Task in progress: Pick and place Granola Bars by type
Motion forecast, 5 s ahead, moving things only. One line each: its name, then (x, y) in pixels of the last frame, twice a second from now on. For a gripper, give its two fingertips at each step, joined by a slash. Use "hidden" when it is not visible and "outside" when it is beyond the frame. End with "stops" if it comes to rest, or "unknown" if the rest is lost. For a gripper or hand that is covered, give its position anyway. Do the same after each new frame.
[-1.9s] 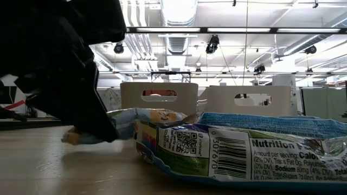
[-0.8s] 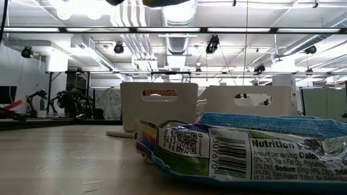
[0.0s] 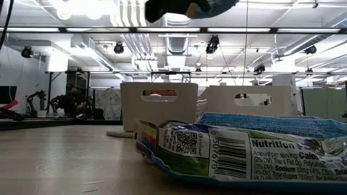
light blue and orange granola bar: (213, 6) (235, 20) (235, 48) (235, 57) (230, 64) hidden hidden hidden hidden hidden hidden
robot's left gripper: (204, 17)/(209, 12) (230, 28)/(237, 22) (235, 57)/(242, 51) (232, 63)/(238, 57) (229, 68)/(235, 62) (227, 70)/(237, 61) (223, 75)/(241, 58) (224, 74)/(241, 59) (237, 59)/(238, 58) outside outside

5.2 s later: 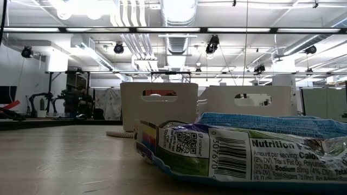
robot's right gripper: outside outside outside outside outside outside outside outside outside/(255, 4) (300, 12)/(250, 76) (280, 139)/(244, 141)

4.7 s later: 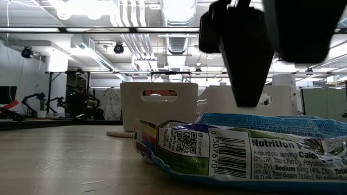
green, white and blue granola bar: (248, 155) (248, 155) (248, 155) (241, 132) (235, 55) hidden hidden (202, 2) (195, 16) (202, 34) (202, 42)
robot's right gripper: (297, 71)/(250, 107) (270, 171)/(241, 159) (254, 194)/(236, 175) (247, 181)/(240, 174) (231, 43)/(228, 50) outside outside outside (188, 16)/(189, 19) (197, 34)/(198, 36) (193, 41)/(195, 42)

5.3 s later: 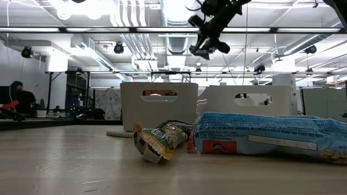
green, white and blue granola bar: (200, 52) (202, 73) (204, 88) (203, 91) (203, 91) hidden hidden hidden hidden hidden hidden
robot's right gripper: (194, 52)/(195, 53) (194, 75)/(196, 76) (200, 91)/(202, 92) (200, 91)/(202, 92) (199, 91)/(203, 94) (198, 94)/(205, 98) (190, 79)/(191, 80) (194, 34)/(194, 34) outside outside outside

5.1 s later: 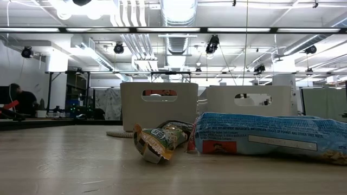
blue and red Quaker granola bar: (272, 136) (272, 136) (272, 136) (272, 136) (270, 136) (267, 136) (265, 136) (260, 126) (249, 74) (212, 15) (183, 10)
robot's right gripper: outside outside outside (320, 20)/(298, 55) (310, 99)/(290, 114) (287, 150)/(276, 150) (278, 156)/(271, 154) (275, 155)/(274, 155) (255, 91)/(255, 92) (226, 10)/(227, 11) (182, 7)/(183, 8)

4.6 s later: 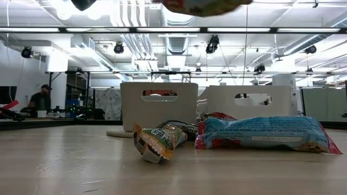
blue and red Quaker granola bar: (203, 3) (178, 11) (172, 31) (171, 54) (176, 69) hidden hidden hidden hidden hidden hidden
robot's right gripper: (214, 3)/(215, 4) (179, 13)/(179, 14) (168, 35)/(169, 35) (168, 53)/(168, 54) (172, 71)/(173, 71) (166, 68)/(179, 74) (166, 28)/(173, 35) outside outside outside outside

